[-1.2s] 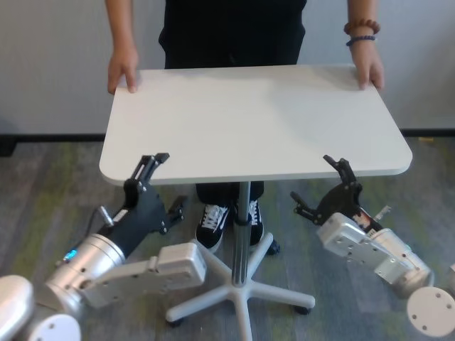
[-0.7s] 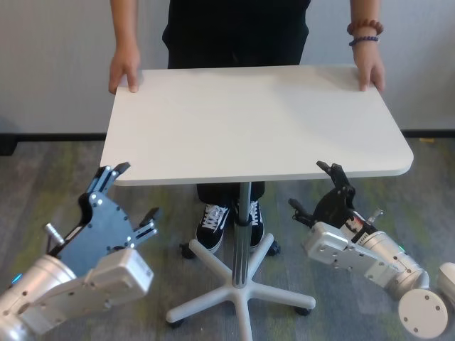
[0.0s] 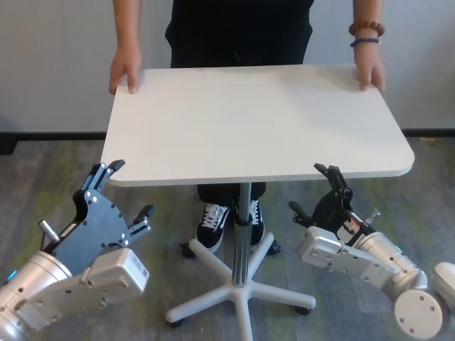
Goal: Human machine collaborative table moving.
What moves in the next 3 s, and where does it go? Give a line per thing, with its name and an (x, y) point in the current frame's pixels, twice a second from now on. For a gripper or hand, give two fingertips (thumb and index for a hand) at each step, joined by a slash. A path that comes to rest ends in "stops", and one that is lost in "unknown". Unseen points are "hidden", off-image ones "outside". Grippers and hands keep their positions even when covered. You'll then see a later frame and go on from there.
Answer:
left gripper: (123, 162)/(152, 207) (124, 163)/(154, 208) (125, 165)/(155, 209) (118, 165)/(151, 211) (110, 172)/(149, 219) (110, 176)/(148, 223) (111, 176)/(149, 223)
right gripper: (316, 166)/(290, 203) (308, 155)/(277, 190) (301, 146)/(264, 179) (300, 158)/(260, 189) (295, 167)/(254, 198) stops
hand on the left: (133, 92)/(113, 94) (130, 93)/(113, 95) (127, 94)/(112, 95) stops

